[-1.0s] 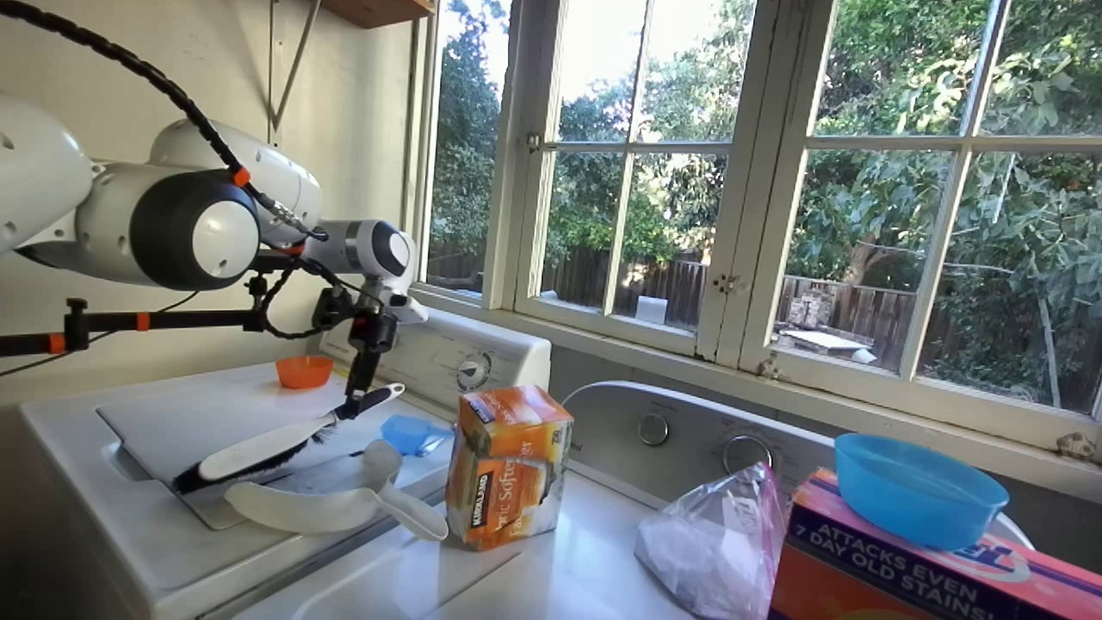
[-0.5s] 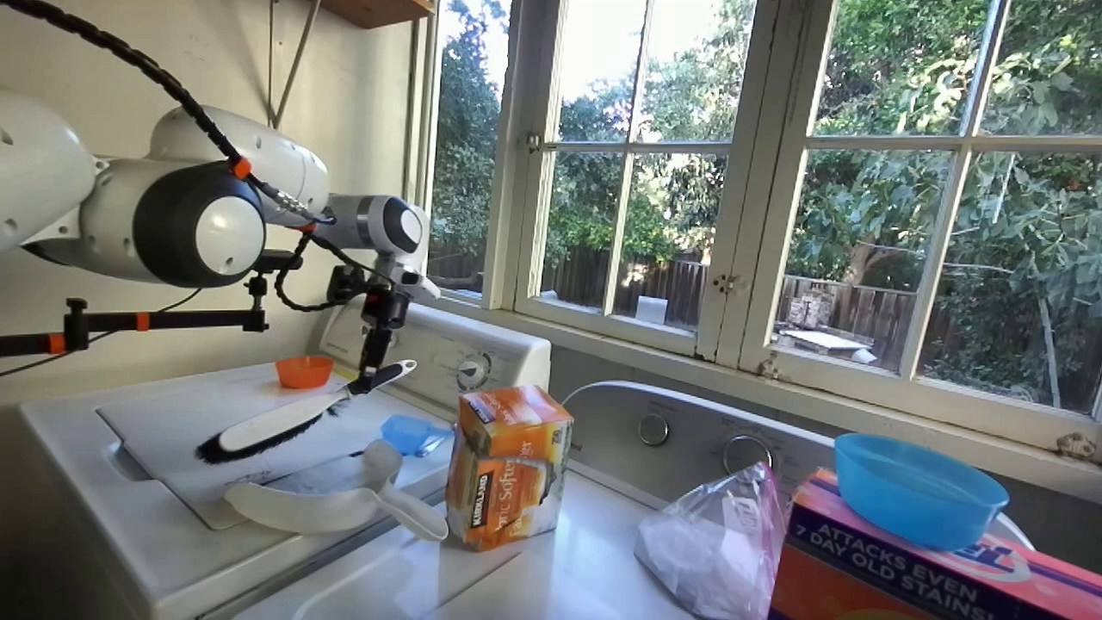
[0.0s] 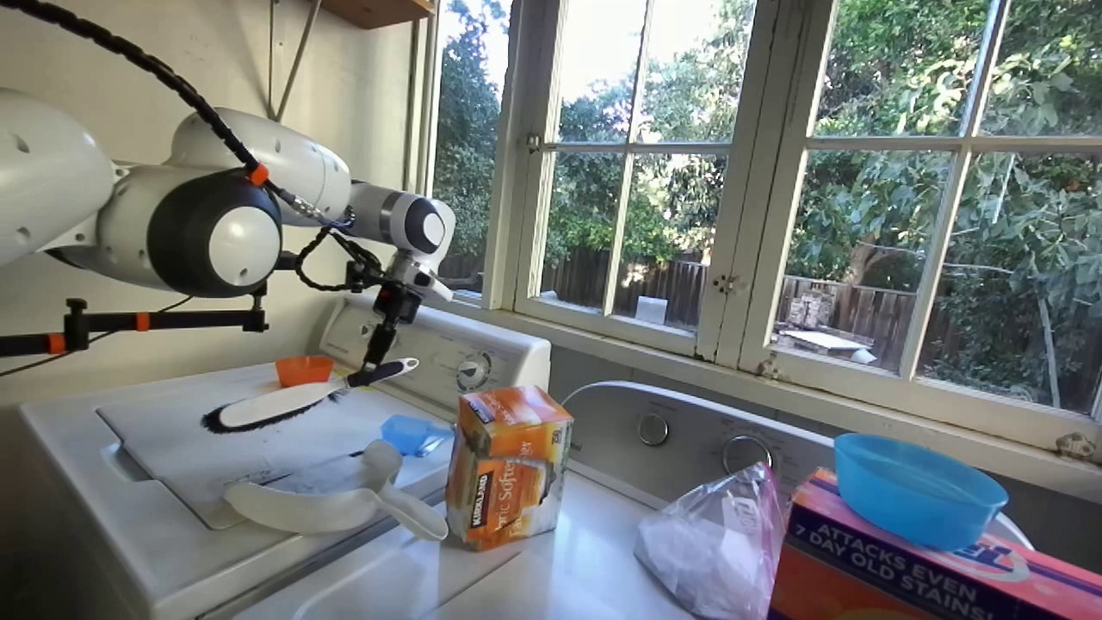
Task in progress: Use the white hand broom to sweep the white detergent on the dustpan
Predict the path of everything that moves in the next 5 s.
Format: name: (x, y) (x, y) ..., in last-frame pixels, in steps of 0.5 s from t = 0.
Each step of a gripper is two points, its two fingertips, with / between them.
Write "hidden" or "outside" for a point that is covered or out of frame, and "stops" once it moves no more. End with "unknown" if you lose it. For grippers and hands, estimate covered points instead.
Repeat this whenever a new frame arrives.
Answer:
white hand broom with black bristles: (294, 401) (314, 406) (319, 413) (314, 426) (321, 428) (335, 412) (353, 387) (347, 389) (334, 399) (334, 408) (334, 408)
gripper: (364, 386)/(363, 386) (367, 399)/(370, 397) (372, 410)/(375, 410) (374, 412)/(376, 415) (388, 408)/(389, 412) (396, 386)/(397, 388) (410, 369)/(411, 367) (398, 383)/(399, 378) (389, 394)/(389, 389) (400, 369)/(393, 356) (408, 329)/(392, 319)

